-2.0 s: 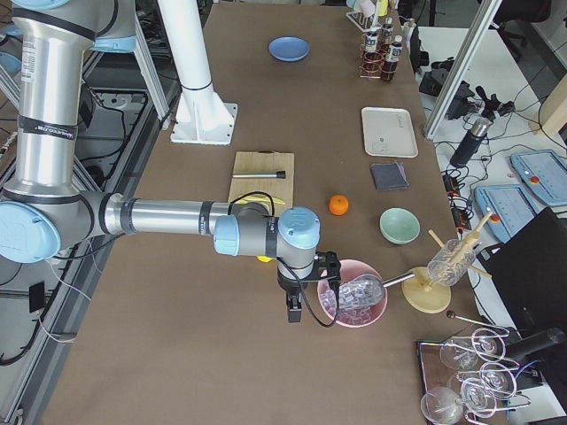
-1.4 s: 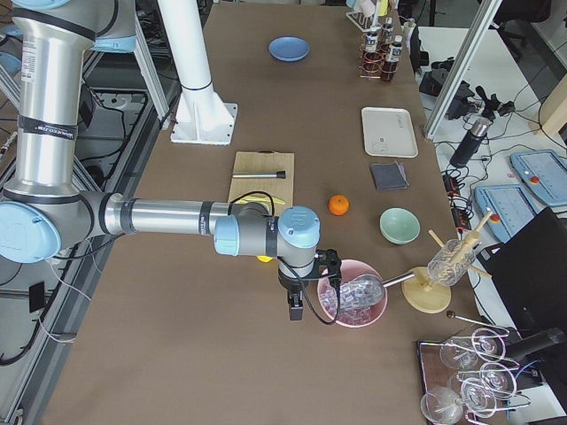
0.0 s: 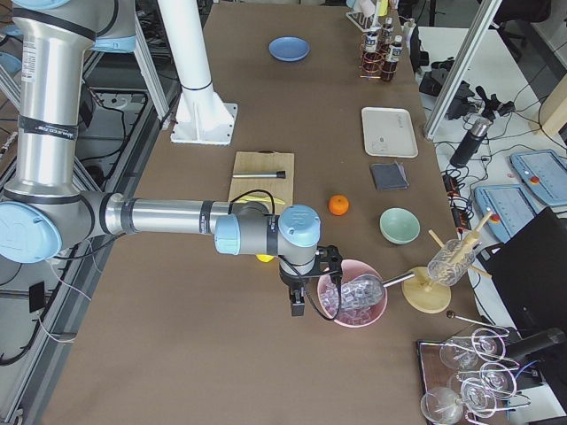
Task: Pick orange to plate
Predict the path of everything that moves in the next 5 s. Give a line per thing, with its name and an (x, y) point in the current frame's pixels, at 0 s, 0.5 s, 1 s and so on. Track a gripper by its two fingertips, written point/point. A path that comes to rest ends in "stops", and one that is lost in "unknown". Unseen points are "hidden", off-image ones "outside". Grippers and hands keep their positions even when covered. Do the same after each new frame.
blue plate: (289, 49) (289, 49) (289, 49) (289, 49) (289, 49) (289, 49) (289, 49) (289, 49) (288, 48) (289, 48) (303, 65)
robot's left gripper: outside outside outside (314, 0)/(311, 5) (307, 20)/(304, 24) (302, 29)/(298, 33) (298, 35)/(293, 38) (295, 38)/(292, 40) (293, 39)/(292, 40) (295, 35)/(295, 35) (312, 40)/(312, 39)
robot's right gripper: (292, 279)/(296, 310) (297, 269)/(303, 300) (315, 241)/(321, 270) (319, 209)/(321, 234) (316, 200)/(319, 223) stops

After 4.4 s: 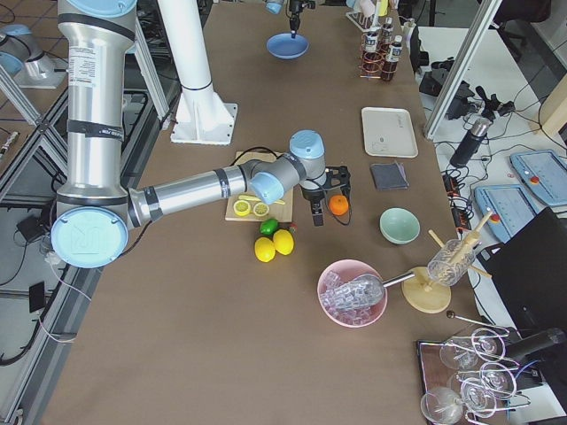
blue plate: (287, 45) (301, 63) (316, 80) (316, 96) (311, 112) (308, 121) stops
robot's left gripper: (293, 36)/(293, 36) (310, 37)/(310, 37) (318, 65)/(318, 65) (309, 95)/(309, 95) (306, 107)/(306, 107) (307, 104)/(308, 106) (326, 69)/(328, 73) (328, 27)/(326, 33) outside/(317, 1) outside outside
robot's right gripper: (317, 201)/(319, 224) (317, 200)/(320, 223) (318, 200)/(320, 223) (318, 200)/(321, 223) (320, 200)/(322, 223) (320, 199)/(323, 222) (326, 199)/(329, 221) (328, 200)/(332, 222) (331, 199)/(335, 220) (347, 192)/(351, 213) (344, 184)/(347, 202)

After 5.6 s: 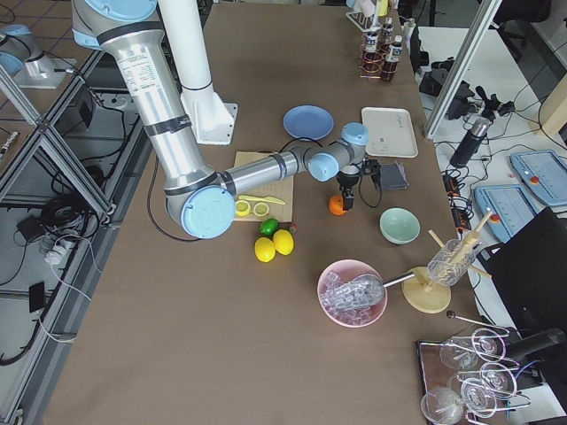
orange: (338, 205) (338, 205) (337, 197) (334, 172) (327, 153) (319, 139) (311, 124) (308, 120) stops
robot's right gripper: (341, 190)/(345, 209) (337, 194)/(341, 213) (337, 198)/(340, 214) (334, 176)/(337, 190) (323, 130)/(321, 142) (312, 115)/(308, 125) (310, 117)/(307, 127) (312, 113)/(308, 125) (333, 106)/(331, 120) (353, 140)/(357, 158) (346, 208)/(357, 231)

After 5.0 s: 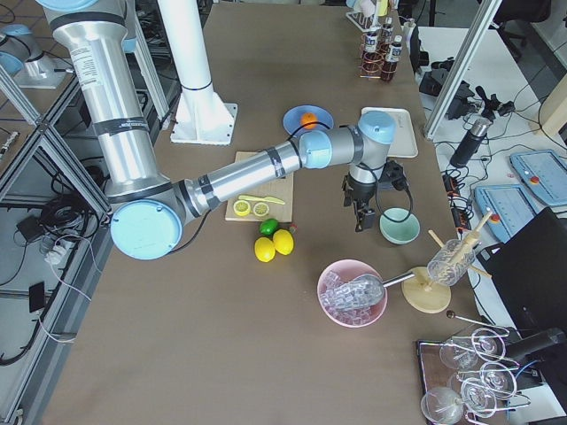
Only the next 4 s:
robot's right gripper: (346, 208)/(357, 231) (316, 258)/(324, 287) (290, 280)/(292, 311) (284, 282)/(285, 314) stops

